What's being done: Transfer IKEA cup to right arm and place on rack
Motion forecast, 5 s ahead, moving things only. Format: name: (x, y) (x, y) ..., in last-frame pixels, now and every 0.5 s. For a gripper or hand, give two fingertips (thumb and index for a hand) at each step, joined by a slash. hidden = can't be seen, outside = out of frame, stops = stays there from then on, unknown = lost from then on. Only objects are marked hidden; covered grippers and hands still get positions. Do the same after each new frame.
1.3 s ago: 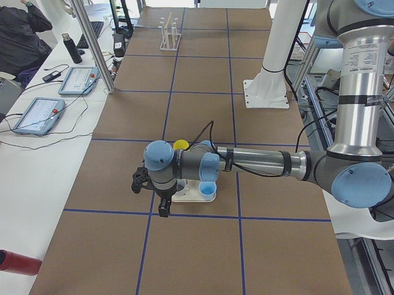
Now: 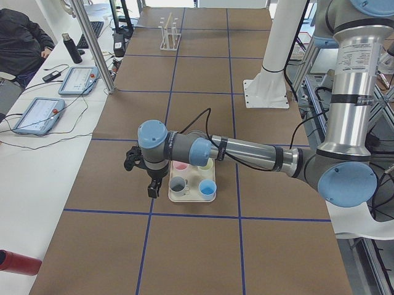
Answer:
robot's left gripper: (157, 195)/(165, 175) (159, 174)/(168, 155) (161, 174)/(171, 155) (158, 192)/(166, 172) (160, 197)/(165, 178) (168, 198)/(173, 180) (171, 196)/(174, 186) (172, 192)/(173, 188) (173, 193)/(174, 189) (176, 195)/(177, 190) (177, 193)/(178, 192)
robot's right gripper: (195, 3)/outside (189, 3)/outside (185, 4)/(182, 1) (185, 8)/(183, 5) stops

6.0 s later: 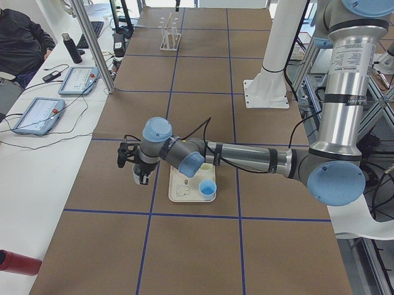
grey cup: (140, 175) hidden hidden hidden hidden (158, 42) (162, 40) (166, 38) (168, 36) stops
robot's left gripper: (138, 174)/(138, 174) (133, 143)/(133, 143) (146, 108)/(146, 107) (157, 74)/(157, 74) (165, 50)/(165, 50) (164, 48)/(163, 48) (169, 43)/(169, 42) (172, 41)/(171, 40) (174, 39)/(174, 38) stops
robot's right gripper: (176, 14)/(176, 10) (167, 21)/(170, 19) (165, 31)/(169, 33) (167, 33)/(171, 39) (167, 30)/(172, 40) stops

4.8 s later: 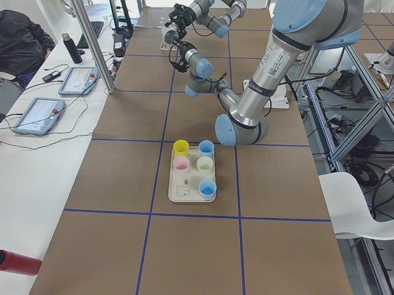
grey cup: (170, 36) (171, 35) (172, 34) (170, 32) (169, 30) (167, 23) (166, 16) (165, 9) (168, 8) (172, 8) (174, 9)
robot's left gripper: (175, 39)/(175, 39) (177, 39)/(176, 39) (178, 38)/(177, 38) (178, 40)/(177, 40) (181, 45)/(174, 39) (182, 46)/(172, 38) (180, 49)/(171, 39) (178, 55)/(173, 40) stops
robot's right gripper: (166, 28)/(172, 41) (166, 27)/(171, 40) (166, 27)/(171, 40) (165, 29)/(170, 39) (162, 25)/(166, 35) (156, 18)/(160, 28) (155, 12)/(159, 17) (160, 7)/(163, 5) (168, 4)/outside (170, 7)/(171, 2) (171, 10)/(171, 5)

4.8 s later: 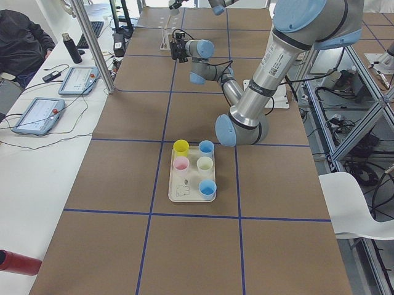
grey cup: (174, 8) (175, 10) (175, 12) (175, 13) (175, 14) (175, 15) (176, 18) (176, 21) stops
robot's left gripper: (177, 56)/(175, 40) (177, 56)/(175, 40) (177, 56)/(175, 40) (177, 56)/(175, 40) (177, 57)/(175, 41) (177, 58)/(175, 42) (177, 58)/(175, 42) (177, 59)/(175, 42) (178, 61)/(175, 45) (178, 61)/(177, 44) (178, 72)/(178, 55)
robot's right gripper: (170, 9)/(171, 4) (171, 12)/(172, 7) (172, 13)/(173, 8) (172, 14)/(173, 9) (172, 15)/(173, 10) (172, 15)/(173, 10) (173, 16)/(174, 11) (173, 16)/(174, 11) (174, 16)/(174, 9) (175, 14)/(175, 9) (176, 12)/(177, 9)

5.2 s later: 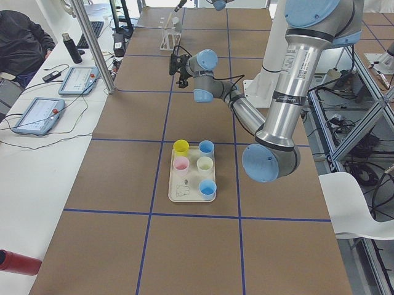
pink cup: (181, 166) (181, 166) (181, 166) (181, 166) (181, 166) (181, 166) (181, 166) (181, 166) (181, 166) (180, 166) (161, 156)
seated person's hand: (47, 54)/(45, 58) (47, 54)/(45, 58) (47, 54)/(45, 58) (47, 54)/(45, 58) (47, 54)/(45, 58) (47, 54)/(45, 58) (47, 54)/(45, 58) (47, 54)/(45, 58) (47, 54)/(45, 58) (47, 54)/(45, 58) (37, 45)/(36, 50)
robot's left gripper: (178, 81)/(179, 64) (176, 110)/(179, 93) (176, 139)/(183, 123) (174, 157)/(182, 143) (168, 169)/(177, 155) (169, 174)/(178, 159) (172, 176)/(180, 162) (174, 176)/(180, 165) (176, 172)/(178, 168) (174, 172)/(175, 172) (157, 171)/(157, 171)
robot's right gripper: (176, 12)/(177, 10) (173, 14)/(175, 16) (172, 18)/(176, 24) (171, 22)/(175, 29) stops

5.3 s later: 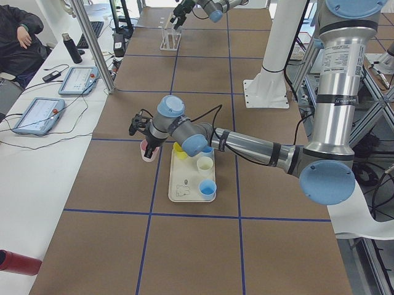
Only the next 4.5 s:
pink cup: (148, 151) (144, 120) (148, 97) (154, 75) (165, 54) (170, 42) (170, 37) (171, 34) (175, 32) (179, 31)
seated person's hand: (31, 39)/(30, 45) (48, 47)/(46, 54) (49, 46)/(47, 52) (49, 45)/(47, 50) outside outside outside outside outside outside
robot's left gripper: (147, 155)/(147, 155) (140, 122)/(140, 122) (147, 99)/(147, 99) (159, 81)/(159, 81) (170, 60)/(170, 60) (175, 47)/(174, 46) (174, 41)/(174, 41) (178, 40)/(178, 39) (181, 38)/(181, 38) (183, 37)/(183, 37)
robot's right gripper: (172, 24)/(175, 30) (172, 22)/(175, 29) (173, 18)/(176, 27) (173, 14)/(176, 25) (177, 13)/(180, 27) (178, 13)/(182, 28) (179, 17)/(182, 32) (179, 19)/(182, 34) stops

